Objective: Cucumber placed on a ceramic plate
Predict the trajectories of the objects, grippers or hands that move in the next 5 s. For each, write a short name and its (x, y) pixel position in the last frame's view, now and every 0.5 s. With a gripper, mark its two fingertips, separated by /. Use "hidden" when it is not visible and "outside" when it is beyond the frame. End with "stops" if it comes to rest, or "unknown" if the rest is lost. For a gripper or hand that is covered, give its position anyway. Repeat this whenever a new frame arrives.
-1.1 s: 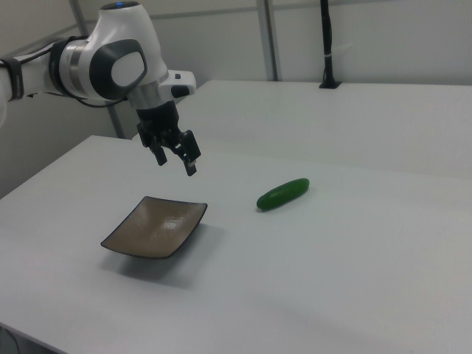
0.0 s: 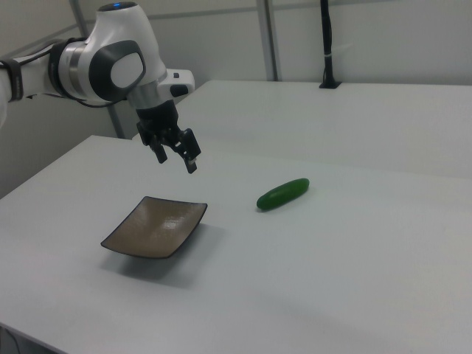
green cucumber: (283, 194) (283, 194) (283, 194) (283, 194) (283, 194) (284, 192) (284, 191) (267, 183) (238, 172) (213, 187) (187, 203)
gripper: (192, 171)/(165, 162) (209, 164)/(184, 153) (230, 163)/(211, 149) (259, 169)/(242, 155) (283, 186)/(267, 173) (289, 204)/(272, 192) (287, 204)/(279, 199) (287, 181)/(279, 176) (241, 182)/(232, 177) (198, 200)/(189, 197) (190, 211)/(181, 207)

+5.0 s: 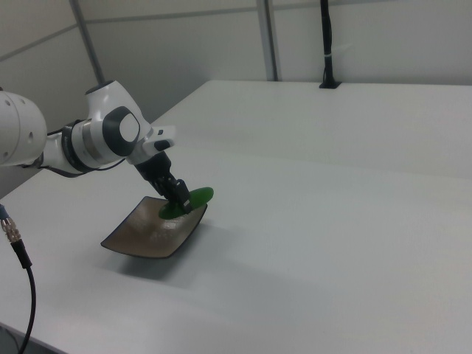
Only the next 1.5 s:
green cucumber: (187, 203) (169, 222) (162, 228) (162, 227)
gripper: (190, 211)/(181, 207) (192, 209)/(173, 203) (178, 208)/(156, 203) (185, 186)/(156, 178)

